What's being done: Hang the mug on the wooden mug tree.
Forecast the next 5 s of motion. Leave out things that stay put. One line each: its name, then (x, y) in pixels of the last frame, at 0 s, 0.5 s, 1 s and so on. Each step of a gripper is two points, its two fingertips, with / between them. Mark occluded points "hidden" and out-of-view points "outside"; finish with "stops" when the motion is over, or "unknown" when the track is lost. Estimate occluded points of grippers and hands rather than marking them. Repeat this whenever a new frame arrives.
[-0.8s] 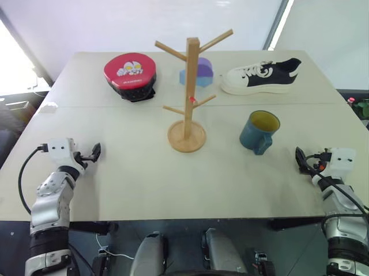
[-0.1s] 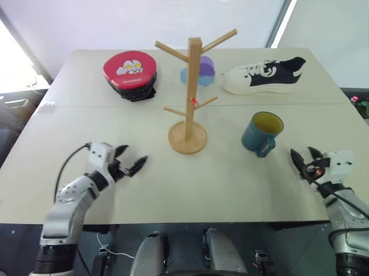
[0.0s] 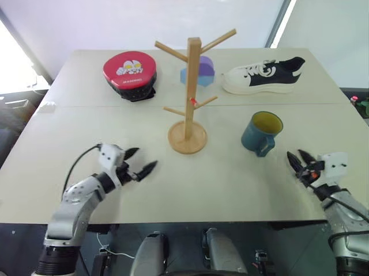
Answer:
blue mug with yellow interior: (262, 133) (266, 133) (271, 133) (273, 133) (273, 133) (268, 141) (206, 132) (193, 126) (180, 119) (183, 119) (188, 121)
left gripper: (140, 148)/(157, 160) (172, 152)/(187, 173) (184, 155)/(198, 178) (185, 154)/(199, 178) (187, 154)/(200, 177) (187, 153)/(201, 177) (160, 145)/(174, 166) (150, 128)/(164, 150) (139, 111)/(155, 133) (141, 109)/(157, 132) (117, 118)/(136, 130)
right gripper: (287, 151)/(298, 150) (269, 151)/(274, 150) (276, 151)/(278, 150) (284, 149)/(294, 147) (283, 145)/(298, 145) (281, 147)/(284, 145) (226, 119)/(228, 115) (211, 110)/(213, 107) (196, 101)/(198, 99) (195, 106)/(204, 91) (230, 118)/(243, 106)

